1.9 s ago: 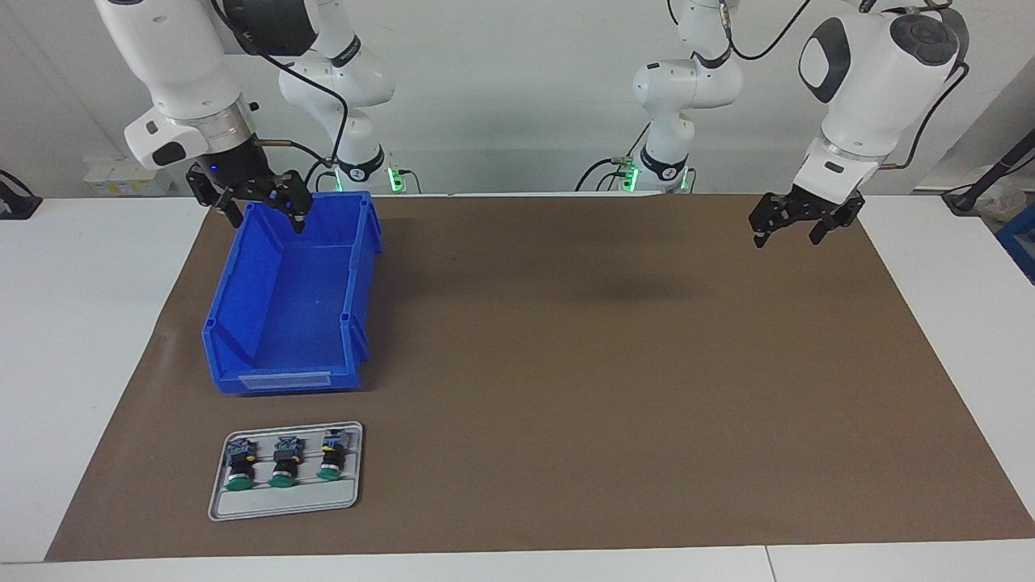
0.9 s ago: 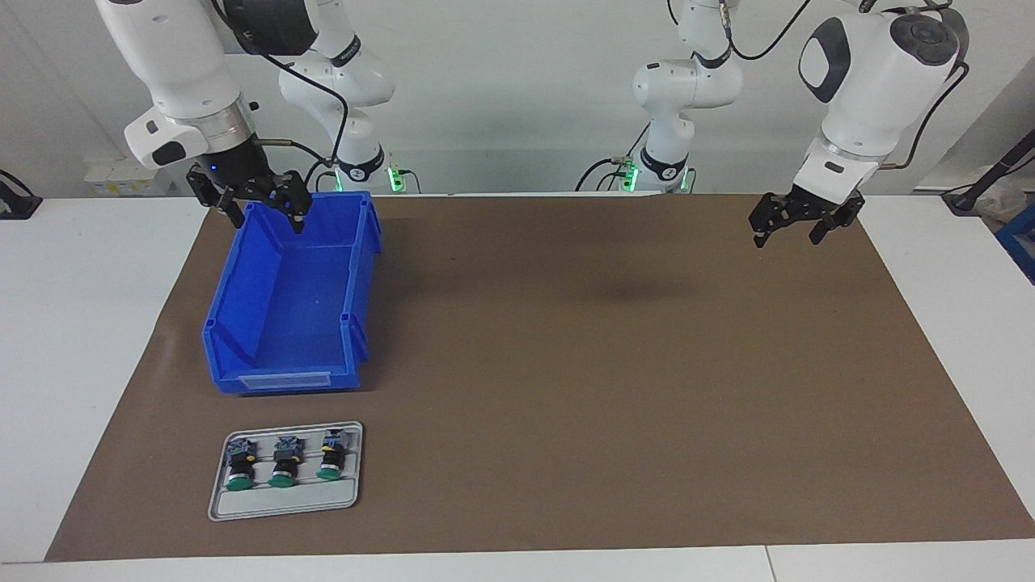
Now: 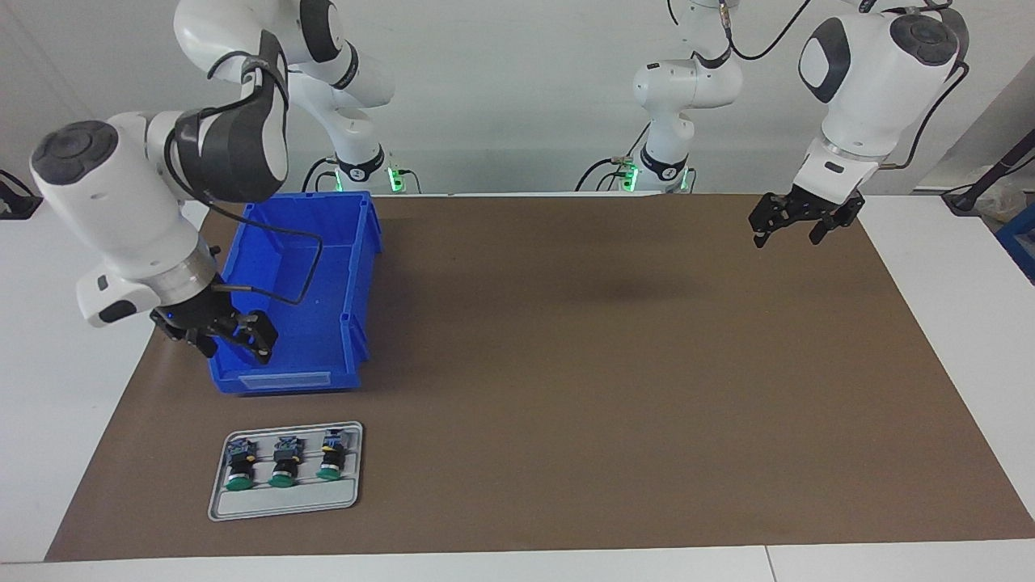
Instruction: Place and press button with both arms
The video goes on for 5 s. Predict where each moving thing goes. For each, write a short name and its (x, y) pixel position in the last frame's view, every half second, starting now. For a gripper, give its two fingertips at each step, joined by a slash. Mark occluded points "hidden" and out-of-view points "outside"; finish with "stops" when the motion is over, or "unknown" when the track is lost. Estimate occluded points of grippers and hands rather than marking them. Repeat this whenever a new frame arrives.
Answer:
green push button: (286, 462) (286, 462) (286, 462) (286, 462) (286, 462) (274, 461) (282, 439) (378, 392) (495, 340) (560, 289) (576, 275)
robot's left gripper: (762, 242)/(814, 238) (762, 242)/(814, 238) (762, 242)/(814, 238) (762, 242)/(814, 238) (762, 242)/(814, 238) (762, 242)/(814, 238) (752, 242)/(802, 240) (761, 242)/(811, 239) (773, 242)/(823, 240) (764, 242)/(820, 255) (761, 247)/(813, 274)
robot's right gripper: (214, 352)/(265, 358) (233, 430)/(281, 431) (248, 458)/(294, 455) (254, 467)/(297, 463) (264, 463)/(305, 459) (264, 460)/(286, 458) (266, 437)/(288, 438) (362, 388)/(380, 398) (491, 335)/(503, 349) (565, 278)/(575, 291) (576, 269)/(584, 281)

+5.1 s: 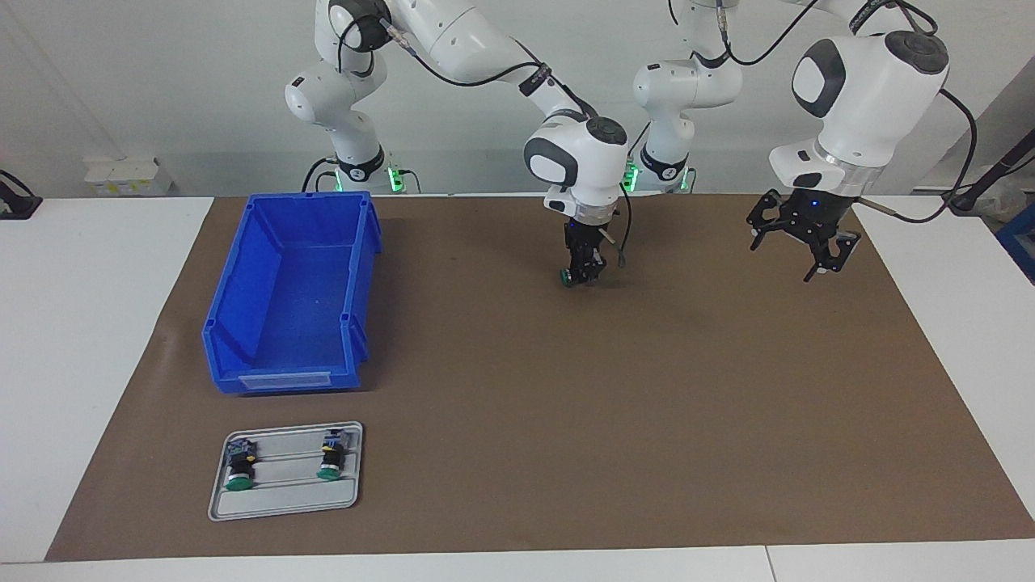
robot's left gripper: (759, 248)/(809, 275) (719, 257)/(761, 288) (664, 262)/(693, 294) (599, 255)/(622, 287) (574, 252)/(596, 281) (556, 251)/(577, 279) (551, 261)/(571, 287) (550, 263)/(569, 290) (551, 263)/(568, 291) stops
robot's right gripper: (575, 269)/(582, 281) (560, 254)/(573, 275) (526, 237)/(549, 266) (452, 222)/(491, 244) (359, 220)/(408, 232) (291, 214)/(347, 220) (272, 221)/(329, 225) (270, 226)/(326, 231) (261, 228)/(316, 234) stops

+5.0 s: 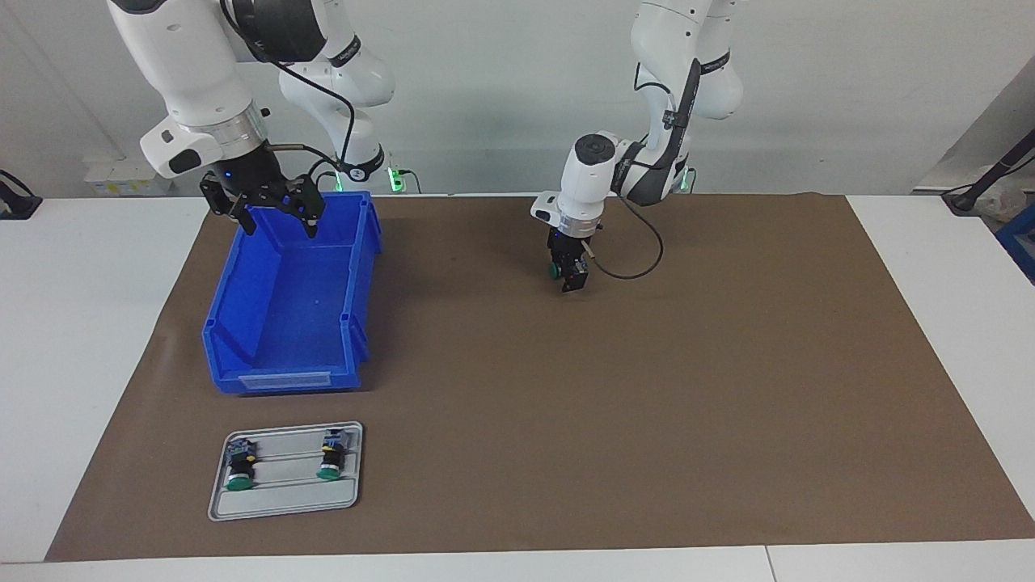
green push button: (568, 270) (570, 275) (578, 281) (596, 292) (607, 305) (608, 308) (629, 305) (637, 311) stops
robot's left gripper: (554, 270)/(565, 291) (558, 279)/(565, 291) (569, 288)/(574, 295) (585, 304)/(590, 309) (598, 324)/(601, 327) (598, 325)/(601, 327) (617, 318)/(619, 321) (622, 319)/(624, 322) (616, 321)/(619, 325) (619, 322)/(624, 327) (638, 315)/(642, 319)

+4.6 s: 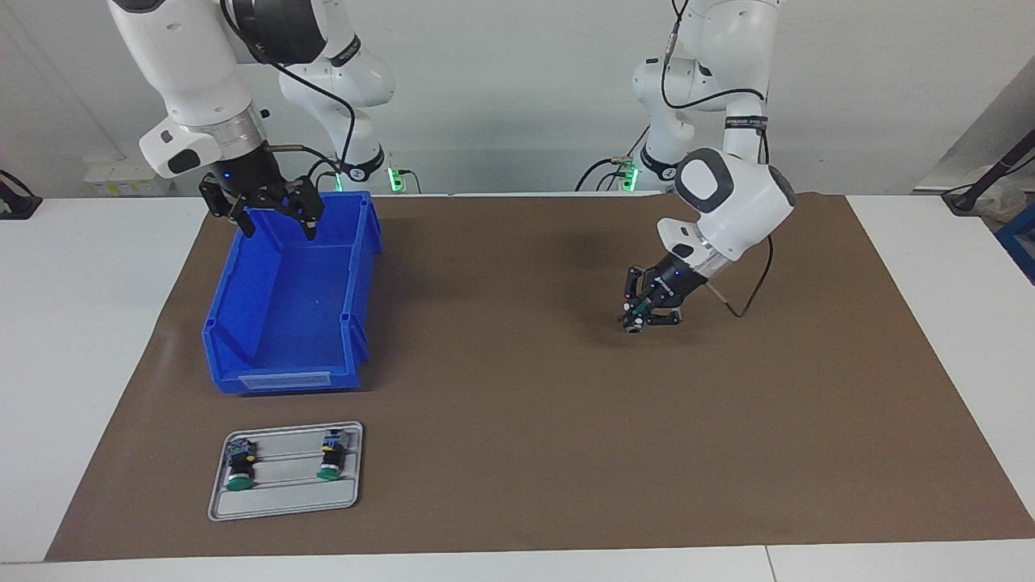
robot's left gripper: (622, 321)/(627, 326) (643, 312)/(647, 316) (650, 309)/(651, 309) (651, 292)/(652, 292) (634, 276)/(634, 276) (638, 285)/(639, 285) (642, 294)/(642, 294) (638, 300)/(639, 300) (635, 300)/(636, 300) (643, 302)/(644, 302) (712, 285)/(713, 285)

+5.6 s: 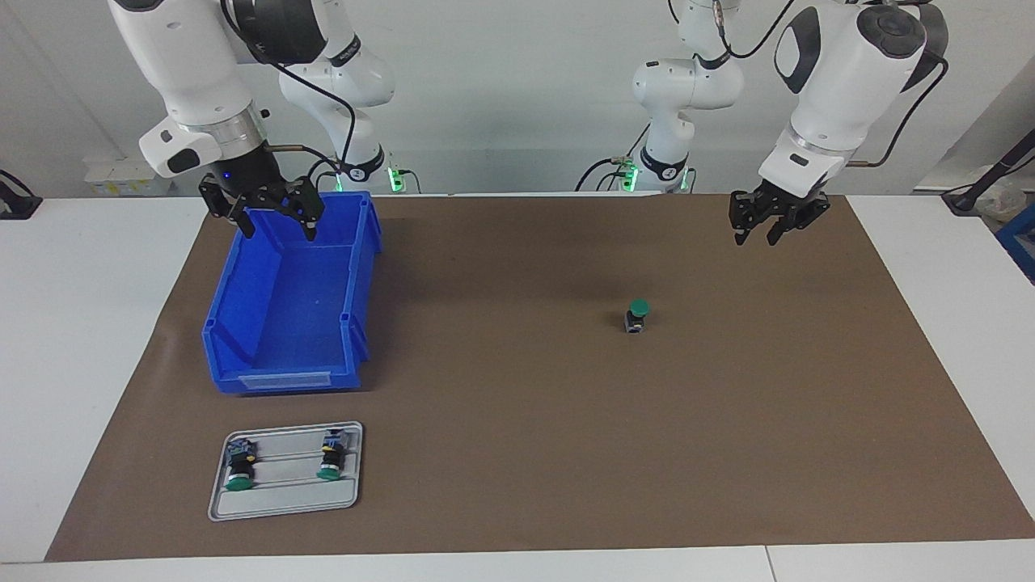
robot's left gripper: (741, 240)/(772, 239) (734, 237)/(786, 235) (746, 237)/(797, 235) stops
robot's right gripper: (253, 234)/(310, 236) (257, 234)/(313, 237) (291, 232)/(344, 238) (401, 243)/(449, 255) (508, 273)/(553, 286) (570, 287)/(611, 299) (601, 305)/(641, 316) (617, 299)/(657, 305) (619, 299)/(657, 303) stops

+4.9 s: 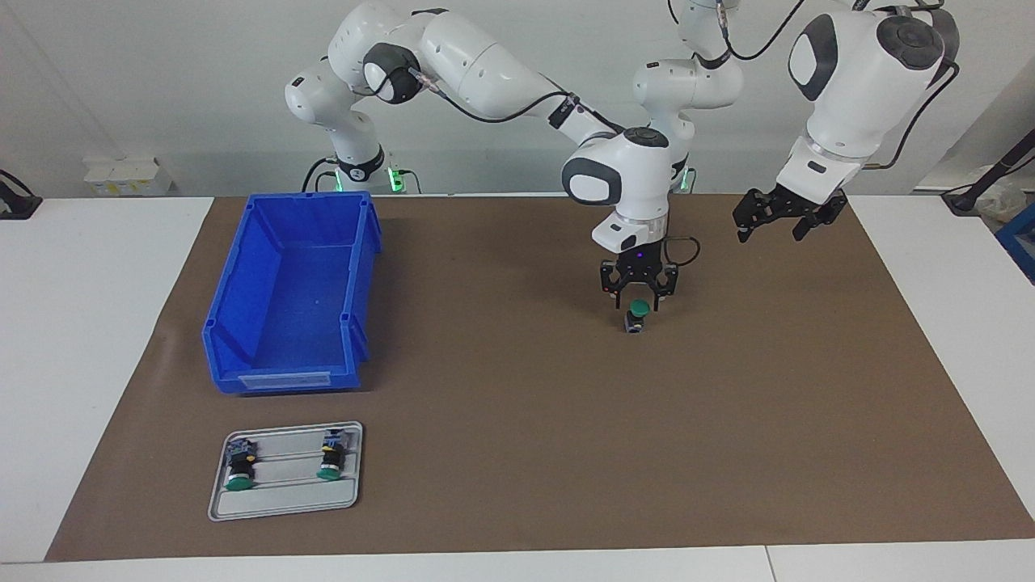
green push button: (637, 317) (637, 317) (637, 317) (628, 318) (565, 316) (479, 311) (383, 301) (317, 301) (283, 312) (287, 324) (299, 330)
robot's right gripper: (619, 307)/(654, 309) (621, 309)/(653, 310) (626, 312)/(646, 313) (621, 314)/(642, 315) (571, 310)/(594, 314) (468, 304)/(493, 307) (366, 304)/(392, 300) (295, 294)/(317, 282) (270, 313)/(288, 297) (277, 326)/(293, 308) (298, 336)/(310, 319)

